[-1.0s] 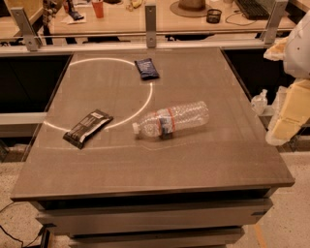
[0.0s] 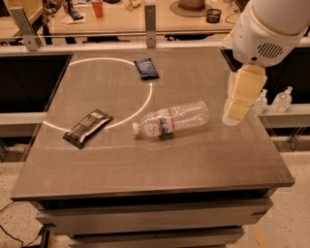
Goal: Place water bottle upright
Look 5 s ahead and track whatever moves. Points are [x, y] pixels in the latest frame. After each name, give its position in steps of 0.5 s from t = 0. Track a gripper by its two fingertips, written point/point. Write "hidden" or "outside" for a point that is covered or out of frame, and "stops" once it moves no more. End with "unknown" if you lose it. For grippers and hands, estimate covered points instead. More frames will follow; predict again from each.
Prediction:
clear plastic water bottle: [172, 120] [172, 120] [172, 120] [172, 120] [172, 120] [172, 119] [172, 118] [175, 111] [187, 90] [203, 73] [207, 67]
robot gripper with yellow fingers: [230, 122]/[230, 92] [203, 121]/[201, 94] [182, 126]/[179, 99] [171, 134]/[168, 109] [169, 142]/[166, 116] [170, 143]/[167, 118] [170, 134]/[168, 116] [171, 125]/[171, 109] [179, 102]/[180, 85] [192, 85]/[196, 69] [196, 77]/[200, 62]

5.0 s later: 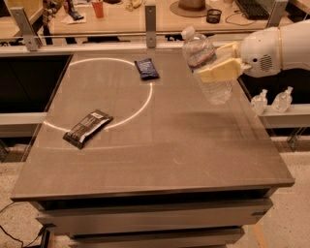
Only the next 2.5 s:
clear plastic water bottle: [207, 67] [203, 66] [199, 72] [194, 79] [190, 85] [186, 91]
robot gripper with yellow fingers: [196, 77]/[200, 62] [193, 73]/[196, 60] [189, 77]/[192, 65] [185, 85]/[188, 73] [181, 91]/[184, 78] [177, 97]/[180, 84]

